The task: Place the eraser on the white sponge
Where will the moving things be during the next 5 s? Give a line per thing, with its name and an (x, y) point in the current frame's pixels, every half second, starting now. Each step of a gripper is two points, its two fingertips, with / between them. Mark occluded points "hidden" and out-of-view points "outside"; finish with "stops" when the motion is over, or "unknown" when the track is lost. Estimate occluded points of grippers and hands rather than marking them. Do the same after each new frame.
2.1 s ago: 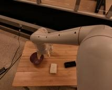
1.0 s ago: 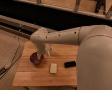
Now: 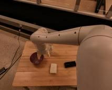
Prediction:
robot's right gripper: (39, 59)/(50, 58) (39, 59)/(50, 58) (41, 59)/(52, 59) (44, 60)/(55, 60) (47, 59)/(57, 60) (49, 61)/(60, 60) (52, 64)/(62, 61) (56, 63)/(64, 57) (59, 60)/(65, 52) (63, 63)/(68, 54) (65, 65)/(70, 57)

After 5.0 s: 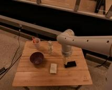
robot's right gripper: (65, 65)/(70, 57) (71, 67)/(75, 59) (71, 67)/(75, 59) (71, 67)/(75, 59) (69, 65)/(72, 56) (69, 65)/(72, 57) (71, 66)/(72, 57) (71, 67)/(71, 58) (70, 70)/(70, 60) (70, 71)/(69, 62) (71, 70)/(70, 62)

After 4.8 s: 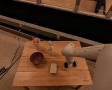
black eraser: (70, 64) (70, 64) (70, 65) (70, 65) (70, 65) (70, 64) (69, 64) (65, 62) (62, 62) (57, 63) (54, 65)
robot's right gripper: (71, 70)/(70, 62) (71, 70)/(70, 61) (71, 69)/(71, 61) (71, 70)/(70, 61) (70, 67)/(70, 64) (70, 65)/(70, 65) (68, 64)/(68, 63) (65, 62)/(65, 62) (61, 62)/(61, 62) (56, 64)/(56, 63) (54, 66)/(54, 65)

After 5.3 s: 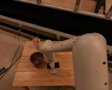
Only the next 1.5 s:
robot's right gripper: (53, 66)/(53, 66) (53, 67)/(53, 67) (53, 68)/(53, 67) (54, 70)/(54, 66)

